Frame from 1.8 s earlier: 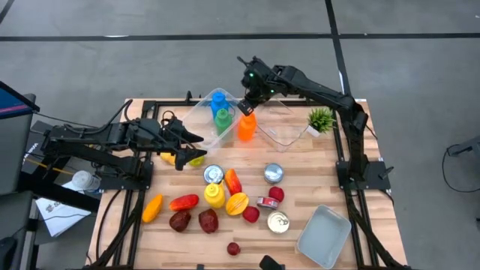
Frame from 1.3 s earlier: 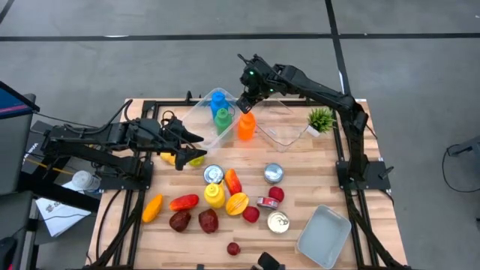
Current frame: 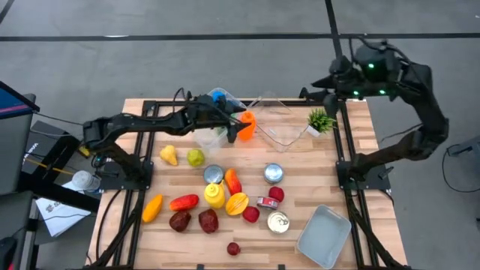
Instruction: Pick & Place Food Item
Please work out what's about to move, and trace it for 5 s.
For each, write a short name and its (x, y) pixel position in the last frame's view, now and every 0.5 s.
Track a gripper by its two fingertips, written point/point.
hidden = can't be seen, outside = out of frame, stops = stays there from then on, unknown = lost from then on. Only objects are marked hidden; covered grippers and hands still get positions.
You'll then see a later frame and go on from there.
orange squeeze bottle: (246, 126) (246, 126) (246, 126) (246, 127) (243, 126) (222, 118) (202, 110) (200, 115) (205, 119) stops
robot's left gripper: (247, 111)/(252, 124) (252, 106)/(257, 118) (249, 107)/(254, 120) (250, 110)/(253, 118) (253, 117)/(254, 119) (242, 115)/(243, 117) (195, 95)/(197, 96) (197, 98)/(199, 100) (207, 100)/(208, 101) stops
robot's right gripper: (306, 96)/(312, 86) (314, 100)/(320, 90) (314, 100)/(319, 89) (314, 99)/(319, 90) (314, 98)/(318, 91) (314, 97)/(318, 91) (312, 97)/(315, 91) (303, 99)/(306, 93) stops

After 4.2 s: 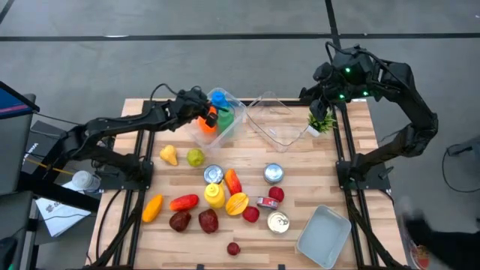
yellow squeeze bottle: (215, 195) (215, 195) (215, 195) (215, 195) (215, 195) (215, 195) (215, 195) (215, 195) (215, 195) (220, 193) (227, 191)
robot's left gripper: (209, 101)/(211, 102) (209, 100)/(212, 102) (208, 103)/(211, 105) (207, 102)/(210, 105) (204, 99)/(213, 106) (208, 106)/(213, 116) (211, 162)/(210, 177) (219, 178)/(219, 193) (216, 179)/(218, 192) (218, 181)/(218, 184) (223, 174)/(223, 177)
robot's right gripper: (300, 100)/(303, 94) (300, 101)/(303, 95) (301, 101)/(304, 95) (301, 102)/(304, 95) (298, 109)/(303, 99) (298, 113)/(302, 103) (295, 128)/(298, 118) (292, 134)/(295, 123) (289, 136)/(291, 126) (289, 136)/(292, 126) (301, 132)/(302, 121)

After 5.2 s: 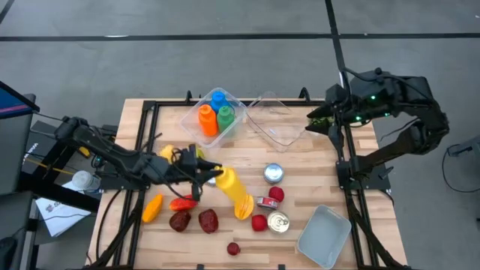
yellow squeeze bottle: (230, 184) (209, 127) (206, 129) (208, 131) (209, 134) stops
robot's left gripper: (223, 165)/(223, 168) (202, 115)/(204, 118) (203, 113)/(205, 115) (204, 118)/(207, 120) (210, 120)/(212, 122) (209, 117)/(215, 122) (208, 113)/(216, 122) (205, 127)/(205, 142) (193, 150)/(188, 167) (170, 136)/(163, 152) (172, 140)/(166, 155)
robot's right gripper: (305, 128)/(307, 117) (306, 127)/(309, 116) (306, 127)/(309, 116) (306, 126)/(309, 115) (306, 126)/(309, 115) (306, 126)/(309, 115) (306, 126)/(309, 115) (307, 128)/(310, 117) (289, 170)/(292, 158) (268, 206)/(269, 191) (264, 208)/(266, 194)

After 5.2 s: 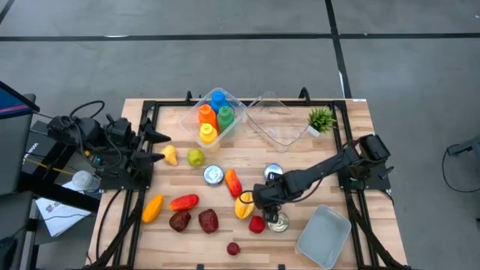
can with red label: hidden (283, 198) (306, 210) (322, 227) (323, 241) stops
robot's right gripper: (264, 206)/(266, 195) (266, 200)/(267, 193) (313, 218)/(314, 211) (318, 239)/(319, 233) (321, 245)/(321, 239) (321, 245)/(324, 234) (325, 240)/(329, 227) (315, 227)/(321, 213) (286, 213)/(292, 200) (279, 215)/(285, 202) (284, 212)/(285, 212)

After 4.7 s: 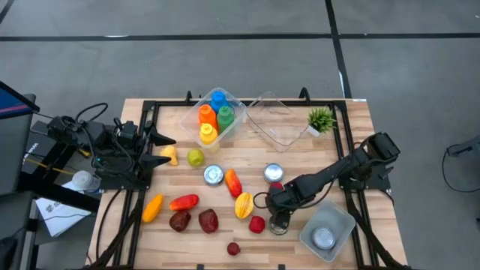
can with gold lid: (278, 224) (281, 224) (279, 217) (286, 212) (316, 212) (324, 216) (322, 219) (323, 222) stops
robot's left gripper: (177, 143)/(173, 159) (178, 144)/(173, 159) (178, 144)/(174, 160) (178, 145)/(174, 160) (178, 145)/(174, 161) (178, 145)/(174, 161) (178, 145)/(174, 161) (178, 145)/(174, 161) (178, 143)/(175, 158) (178, 142)/(175, 157) (181, 136)/(179, 150)
robot's right gripper: (282, 215)/(285, 207) (283, 211)/(283, 211) (281, 206)/(281, 206) (289, 201)/(289, 201) (324, 202)/(324, 202) (336, 207)/(336, 207) (331, 213)/(331, 213) (330, 217)/(331, 215) (315, 216)/(319, 206) (281, 178)/(287, 167) (272, 166)/(277, 156)

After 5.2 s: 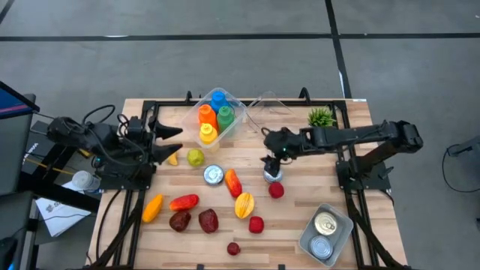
silver can: (274, 173) (274, 173) (274, 173) (274, 173) (274, 173) (274, 173) (276, 174) (278, 178) (279, 178) (278, 179) (275, 183)
round red fruit: (276, 190) (276, 190) (276, 190) (276, 190) (276, 190) (276, 190) (276, 190) (278, 201) (283, 203) (279, 205) (275, 201)
robot's left gripper: (183, 129)/(183, 143) (173, 121)/(170, 133) (152, 134)/(141, 149) (174, 147)/(170, 160) (188, 157)/(184, 171) (187, 156)/(183, 170) (187, 157)/(184, 171) stops
robot's right gripper: (260, 159)/(265, 148) (239, 151)/(243, 141) (232, 149)/(237, 143) (244, 146)/(251, 141) (259, 166)/(270, 159) (266, 177)/(278, 169) (269, 176)/(281, 168) (276, 184)/(287, 176) (276, 176)/(287, 168) (279, 179)/(288, 171) (283, 178)/(283, 178)

